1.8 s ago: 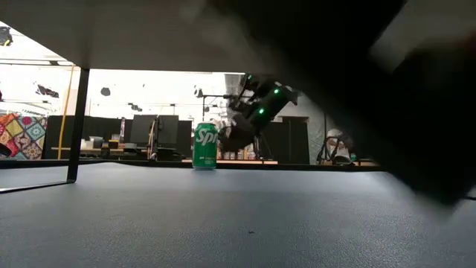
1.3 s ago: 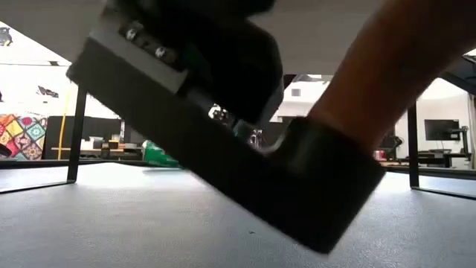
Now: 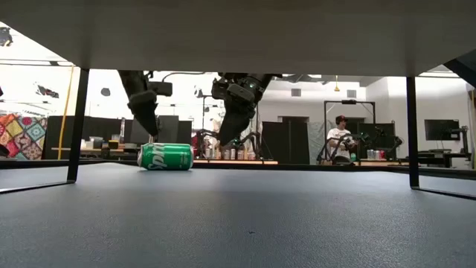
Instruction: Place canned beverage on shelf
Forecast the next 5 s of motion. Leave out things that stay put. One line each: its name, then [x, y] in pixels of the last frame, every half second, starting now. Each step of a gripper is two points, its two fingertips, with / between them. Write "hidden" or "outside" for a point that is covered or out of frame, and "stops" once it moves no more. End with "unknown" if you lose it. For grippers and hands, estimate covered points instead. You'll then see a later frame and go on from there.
left gripper: [155, 137]/[157, 134] [147, 160]/[144, 156] [156, 167]/[152, 163] [154, 162]/[150, 159] outside outside outside outside outside outside outside
right gripper: [220, 146]/[224, 146] [221, 147]/[225, 147] [222, 147]/[225, 147] [222, 118]/[226, 118] outside outside outside outside outside outside outside

